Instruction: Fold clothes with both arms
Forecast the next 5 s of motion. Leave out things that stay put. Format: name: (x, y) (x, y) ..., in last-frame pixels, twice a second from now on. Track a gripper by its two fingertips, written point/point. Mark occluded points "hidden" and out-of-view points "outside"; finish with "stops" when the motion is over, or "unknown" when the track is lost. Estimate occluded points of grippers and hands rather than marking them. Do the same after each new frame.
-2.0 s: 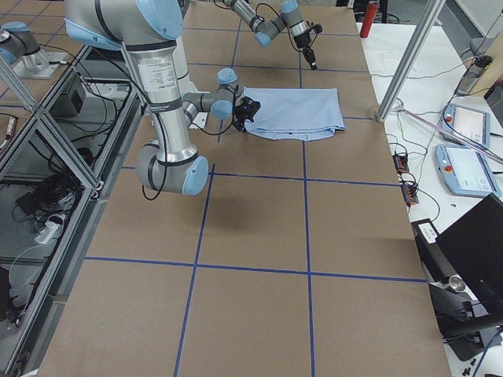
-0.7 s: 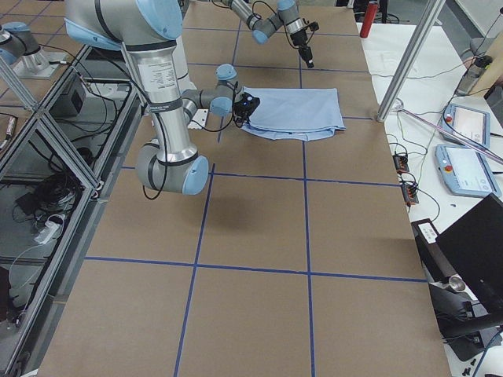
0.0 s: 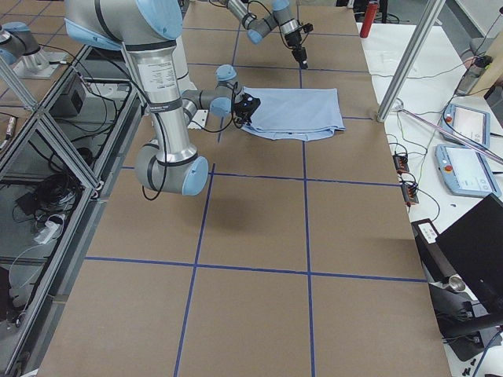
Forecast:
light blue cloth: (292, 112) (292, 112) (292, 112) (292, 112) (292, 113) (290, 114) (290, 114) (290, 113) (289, 113) (288, 112) (269, 109)
robot's left gripper: (303, 69)/(306, 69) (303, 69)/(305, 69) (303, 69)/(305, 69) (303, 69)/(305, 69) (289, 71)/(292, 71) (258, 82)/(262, 83) (243, 88)/(248, 89) (239, 88)/(243, 90) (239, 91)/(240, 91) (241, 85)/(241, 85) (221, 70)/(221, 70)
robot's right gripper: (250, 124)/(249, 125) (253, 124)/(248, 131) (254, 125)/(249, 131) (251, 127)/(251, 127) (249, 121)/(249, 121) (246, 120)/(246, 120) (246, 119)/(245, 119) (246, 118)/(245, 119) (246, 119)/(245, 119) (245, 117)/(245, 118) (232, 106)/(232, 106)

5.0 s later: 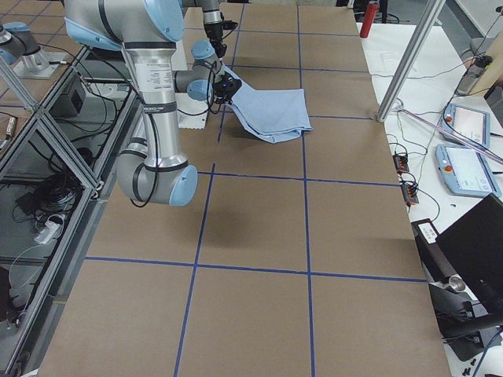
light blue cloth: (267, 108) (272, 110) (276, 111) (279, 112) (282, 113) (285, 114) stops
robot's left gripper: (220, 68)/(221, 68) (245, 61)/(245, 61) (269, 65)/(269, 65) (285, 69)/(285, 69) (315, 76)/(316, 77) (318, 63)/(322, 67) (312, 27)/(309, 33) (303, 0)/(299, 6) outside outside outside
robot's right gripper: (231, 104)/(231, 104) (248, 97)/(248, 98) (272, 106)/(272, 107) (287, 112)/(287, 112) (316, 120)/(314, 123) (335, 123)/(330, 139) (342, 164)/(341, 184) (305, 214)/(306, 238) (282, 217)/(281, 242) (285, 209)/(284, 233) (284, 213)/(283, 237)

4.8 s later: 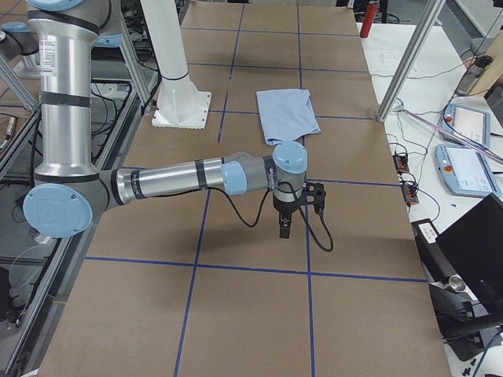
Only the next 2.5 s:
robot's right gripper: (285, 211)/(284, 235) (283, 214)/(282, 238) (279, 222)/(277, 246) (275, 222)/(271, 247) stops

